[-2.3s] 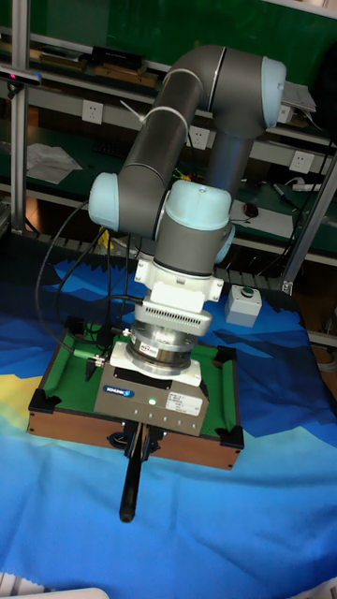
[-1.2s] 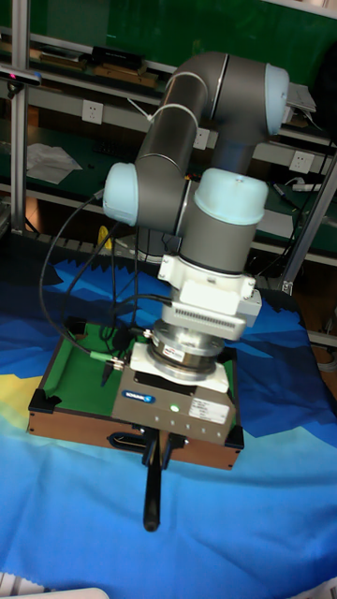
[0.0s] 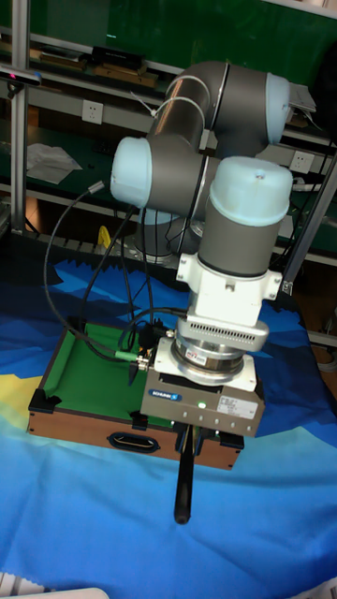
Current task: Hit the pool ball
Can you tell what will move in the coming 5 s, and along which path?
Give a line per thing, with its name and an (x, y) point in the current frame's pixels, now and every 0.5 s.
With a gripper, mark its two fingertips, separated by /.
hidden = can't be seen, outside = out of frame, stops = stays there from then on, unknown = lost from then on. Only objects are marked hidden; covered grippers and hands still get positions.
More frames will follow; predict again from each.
wooden pool cue with black handle: (191, 420) (195, 404) (196, 395) (189, 399) (183, 402) (181, 406) (180, 405) (180, 404) stops
robot gripper: (179, 452)/(197, 455) (184, 434)/(202, 437) (185, 424)/(204, 428) (180, 428)/(197, 431) (175, 432)/(191, 435) (172, 435)/(189, 437) (171, 433)/(188, 436) (171, 432)/(187, 435) (170, 431)/(186, 433) (168, 430)/(188, 433) (166, 430)/(191, 434)

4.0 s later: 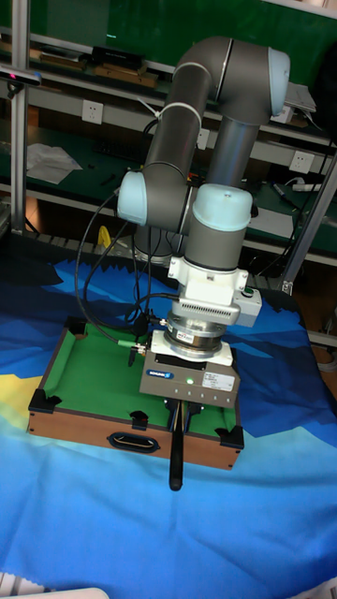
robot gripper: (170, 431)/(186, 433) (168, 430)/(188, 433) (166, 430)/(191, 434) (162, 428)/(194, 432) (156, 421)/(198, 426) (150, 415)/(202, 419) (146, 406)/(206, 410) (148, 395)/(210, 399) (148, 384)/(213, 387) (148, 373)/(215, 375) (155, 355)/(217, 356)

